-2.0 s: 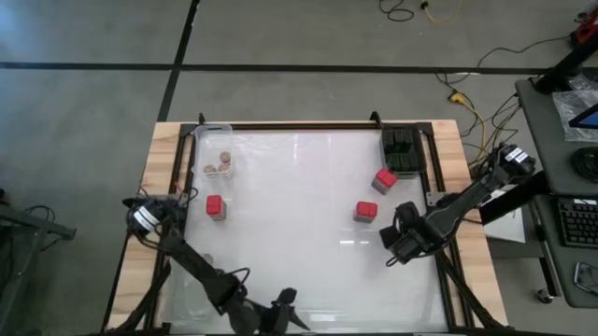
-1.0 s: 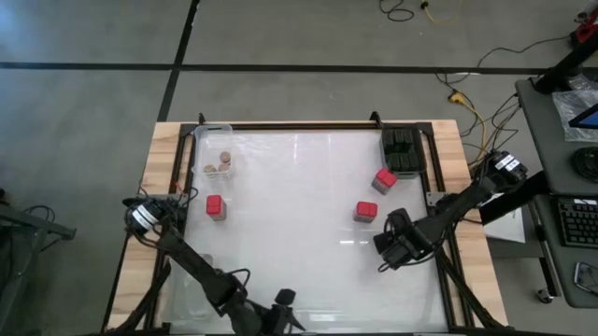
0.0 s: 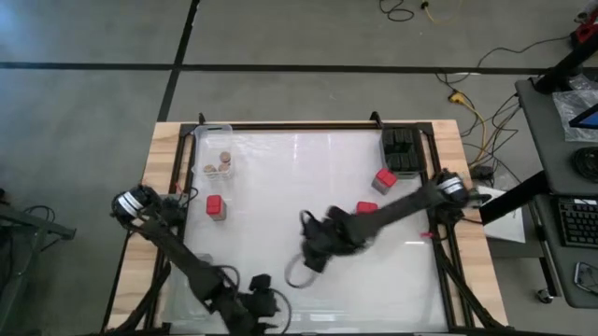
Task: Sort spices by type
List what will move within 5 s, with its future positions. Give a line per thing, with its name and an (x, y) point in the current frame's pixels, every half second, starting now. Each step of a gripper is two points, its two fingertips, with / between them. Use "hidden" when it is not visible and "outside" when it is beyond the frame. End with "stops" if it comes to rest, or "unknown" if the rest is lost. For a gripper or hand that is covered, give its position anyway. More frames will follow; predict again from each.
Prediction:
robot's left gripper: (280, 314)/(277, 328) (263, 315)/(262, 329) (267, 296)/(268, 310) (274, 256)/(277, 269) (281, 223)/(286, 239) (288, 219)/(290, 239) (285, 216)/(289, 234) (282, 208)/(287, 227) (283, 205)/(289, 224) (287, 213)/(290, 232) (285, 208)/(289, 225)
robot's right gripper: (314, 243)/(320, 232) (285, 225)/(289, 215) (280, 226)/(287, 213) (303, 264)/(310, 239) (333, 299)/(345, 275) (331, 292)/(344, 271) (322, 306)/(335, 284) (322, 306)/(334, 284) (321, 304)/(333, 282) (321, 304)/(333, 281) (325, 310)/(336, 287)

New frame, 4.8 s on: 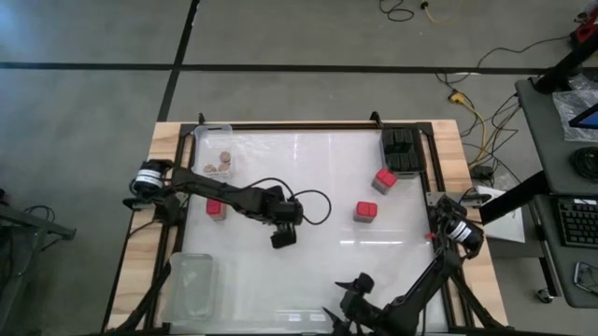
robot's left gripper: (286, 210)/(289, 229) (285, 209)/(288, 222) (283, 209)/(285, 220) (279, 209)/(282, 221) (280, 213)/(282, 223) (280, 214)/(281, 224) (256, 179)/(257, 189) (207, 157)/(210, 166) (204, 152)/(209, 160) stops
robot's right gripper: (324, 307)/(335, 284) (326, 311)/(337, 288) (327, 312)/(338, 289) (328, 313)/(338, 290) (328, 314)/(339, 291) (329, 315)/(339, 291) (316, 302)/(326, 279) (292, 243)/(304, 222) (292, 231)/(301, 210) (313, 217)/(322, 195) (332, 225)/(342, 203)

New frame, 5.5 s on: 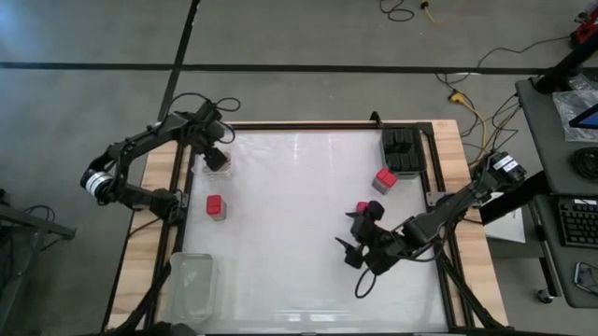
robot's left gripper: (209, 150)/(215, 156) (211, 150)/(216, 156) (210, 152)/(216, 159) (210, 154)/(215, 161) (209, 152)/(216, 160) (212, 140)/(221, 149) (216, 174)/(224, 184) (203, 193)/(213, 204) (204, 202)/(221, 209) (206, 201)/(224, 203) (208, 203)/(226, 205)
robot's right gripper: (335, 236)/(345, 215) (337, 241)/(346, 219) (336, 238)/(346, 217) (336, 239)/(346, 217) (336, 239)/(346, 218) (336, 240)/(346, 219) (332, 246)/(340, 223) (333, 252)/(341, 229) (337, 268)/(341, 243) (346, 284)/(345, 258) (349, 287)/(346, 261)

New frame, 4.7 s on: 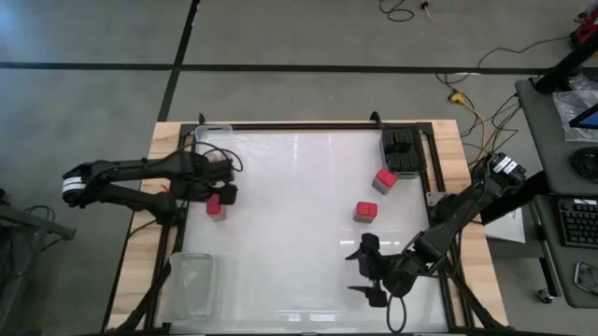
square spice jar with red lid: (216, 207) (216, 207) (217, 209) hidden hidden hidden hidden hidden hidden hidden (183, 268)
robot's left gripper: (205, 201)/(224, 203) (208, 205)/(226, 207) (211, 209)/(224, 211) (224, 214)/(236, 218) (203, 259)/(214, 267) (171, 273)/(186, 277) (177, 272)/(192, 275) (174, 271)/(189, 273) (172, 268)/(187, 271) (183, 268)/(199, 273) (274, 247)/(284, 262)
robot's right gripper: (348, 287)/(346, 261) (350, 287)/(346, 260) (350, 287)/(346, 260) (350, 287)/(347, 260) (350, 287)/(347, 260) (351, 289)/(348, 263) (351, 289)/(348, 263) (351, 289)/(348, 263) (352, 290)/(349, 263) (353, 292)/(350, 265) (378, 287)/(377, 260)

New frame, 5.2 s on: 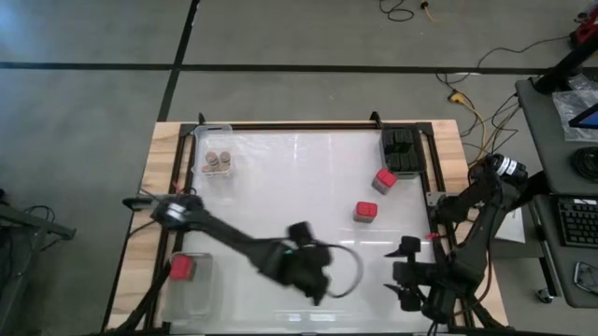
robot's left gripper: (318, 243)/(323, 260) (362, 223)/(363, 240) (373, 203)/(374, 220) (368, 191)/(371, 208) (372, 195)/(372, 215) (369, 200)/(370, 219) (370, 201)/(371, 220) (372, 206)/(372, 222) (371, 204)/(372, 219) (362, 203)/(363, 216) (351, 225)/(352, 239)
robot's right gripper: (384, 283)/(385, 257) (388, 283)/(389, 258) (386, 269)/(389, 244) (383, 249)/(387, 225) (393, 232)/(397, 207) (392, 229)/(396, 205) (390, 232)/(394, 207) stops

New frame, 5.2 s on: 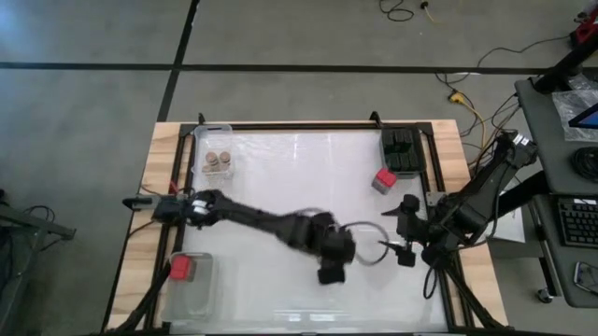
square spice jar with red lid: hidden hidden (256, 317) (237, 288) (191, 271) (198, 279) (203, 272) (206, 269) stops
robot's left gripper: (337, 242)/(339, 257) (284, 279)/(294, 292) (251, 305)/(262, 317) (233, 279)/(243, 291) (178, 279)/(192, 284) (188, 275)/(202, 279) (192, 265)/(206, 268) (196, 265)/(210, 267) (195, 265)/(211, 269) stops
robot's right gripper: (379, 240)/(382, 215) (374, 259)/(371, 232) (372, 266)/(369, 239) (369, 276)/(366, 250) (366, 275)/(365, 250) (359, 265)/(361, 241) (358, 268)/(360, 244) (358, 270)/(360, 246) stops

